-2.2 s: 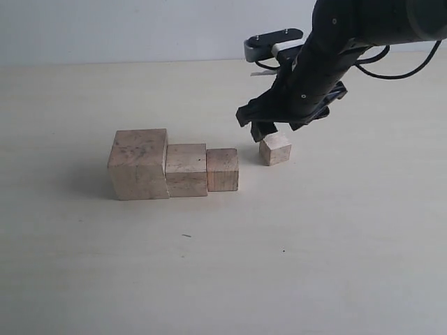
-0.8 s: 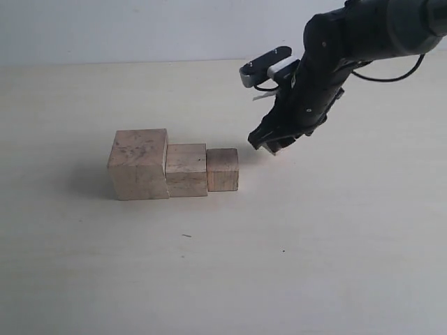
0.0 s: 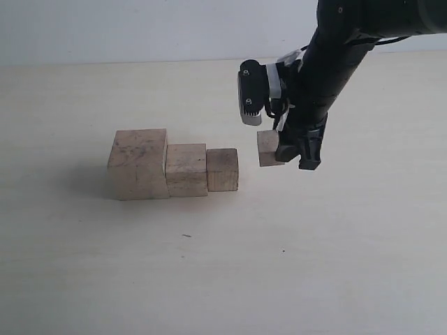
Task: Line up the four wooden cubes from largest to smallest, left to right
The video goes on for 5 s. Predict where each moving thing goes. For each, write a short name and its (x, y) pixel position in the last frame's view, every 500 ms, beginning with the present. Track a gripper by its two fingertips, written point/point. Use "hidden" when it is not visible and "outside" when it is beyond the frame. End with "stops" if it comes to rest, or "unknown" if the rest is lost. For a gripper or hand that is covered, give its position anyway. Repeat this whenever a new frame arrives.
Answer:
smallest wooden cube: (270, 148) (254, 168) (251, 170) (249, 171) (248, 172) stops
robot's right gripper: (281, 161)/(279, 135) (263, 179)/(261, 155) (260, 185)/(258, 161) (257, 185)/(257, 161) (256, 188)/(257, 163) (252, 184)/(258, 152) (269, 155)/(282, 130) (274, 170)/(274, 170) (270, 177)/(270, 177) (265, 176)/(265, 176) (262, 176)/(262, 176)

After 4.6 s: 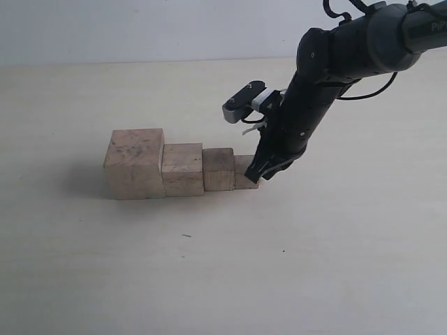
robot's right gripper: (264, 176)/(264, 176) (262, 176)/(262, 176) (270, 160)/(270, 160) (274, 77)/(274, 77) (307, 40)/(307, 40) (308, 36)/(308, 36) (339, 19)/(339, 19) outside outside outside outside

